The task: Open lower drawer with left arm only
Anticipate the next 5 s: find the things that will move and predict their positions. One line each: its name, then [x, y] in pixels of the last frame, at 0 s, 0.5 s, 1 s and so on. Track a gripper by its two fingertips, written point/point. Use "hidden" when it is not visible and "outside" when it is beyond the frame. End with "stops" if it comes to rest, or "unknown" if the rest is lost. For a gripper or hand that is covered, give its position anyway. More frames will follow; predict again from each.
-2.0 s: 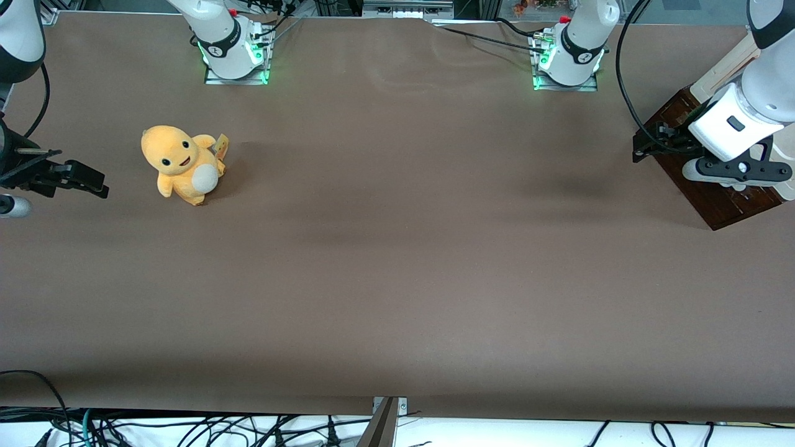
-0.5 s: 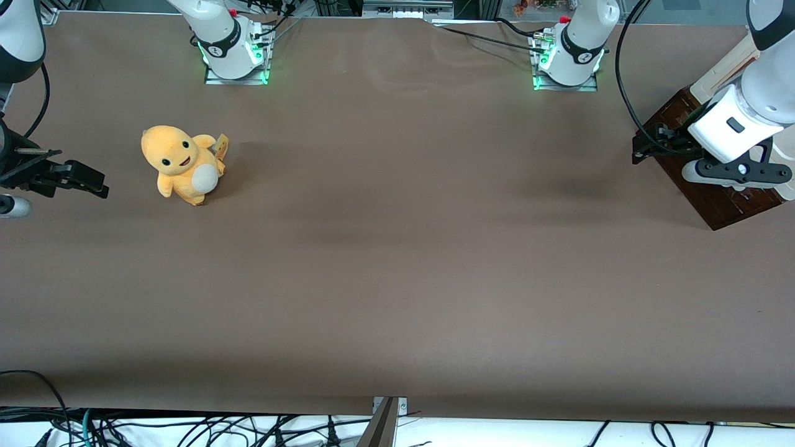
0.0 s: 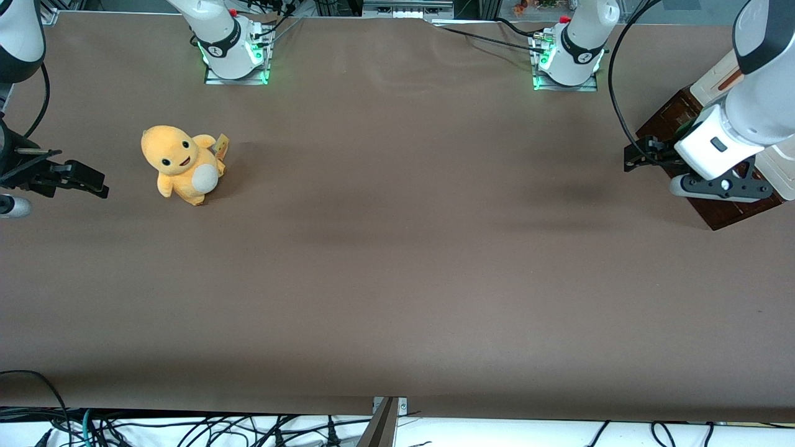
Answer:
gripper: [627, 167]/[674, 171] [627, 170]/[674, 174] [638, 172]/[689, 175] [664, 166]/[722, 160] [668, 167]/[718, 156] [656, 166]/[697, 153] [660, 157]/[692, 145] [685, 155]/[713, 140] [691, 158]/[718, 144] [696, 158]/[721, 145] [704, 159]/[727, 146]

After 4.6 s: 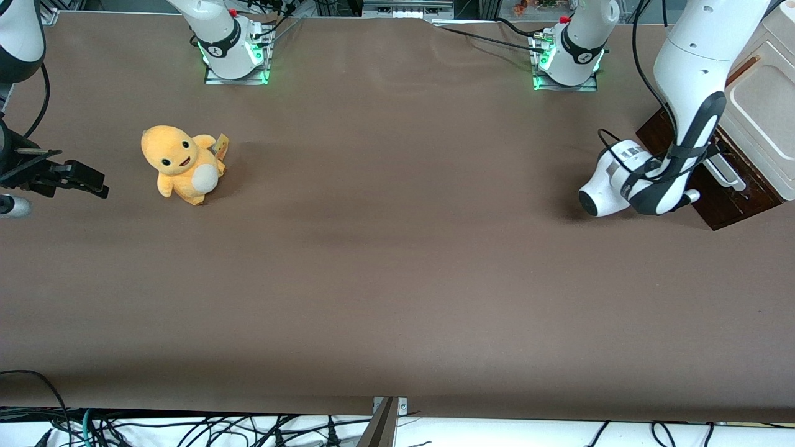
lower wooden drawer with white handle: [742, 147] [742, 147] [742, 147] [742, 147] [742, 147] [742, 147] [741, 147] [739, 148] [735, 150] [730, 151] [724, 154]
gripper: [699, 157]/[723, 145] [703, 159]/[724, 147] [697, 157]/[715, 147] [698, 156]/[713, 147] [699, 157]/[712, 149] [703, 154]/[708, 151] [703, 154]/[708, 151] [700, 156]/[705, 153] [696, 158]/[701, 155] [692, 161]/[697, 158] [685, 164]/[690, 161]

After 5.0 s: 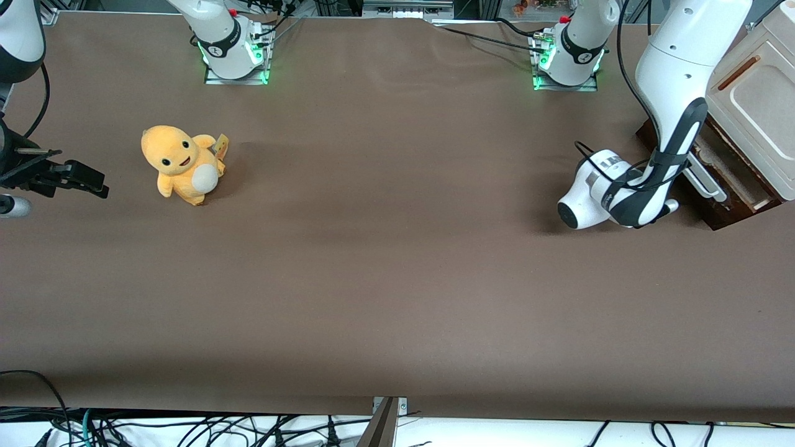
lower wooden drawer with white handle: [724, 154] [718, 156] [712, 159] stops
gripper: [685, 164]/[690, 161] [677, 167]/[682, 164] [672, 168]/[677, 165] [671, 168]/[676, 165] [663, 173]/[681, 161] [655, 178]/[684, 164] [650, 177]/[692, 164] [630, 164]/[678, 153] [664, 156]/[714, 153] [651, 155]/[700, 157] [650, 165]/[698, 168]

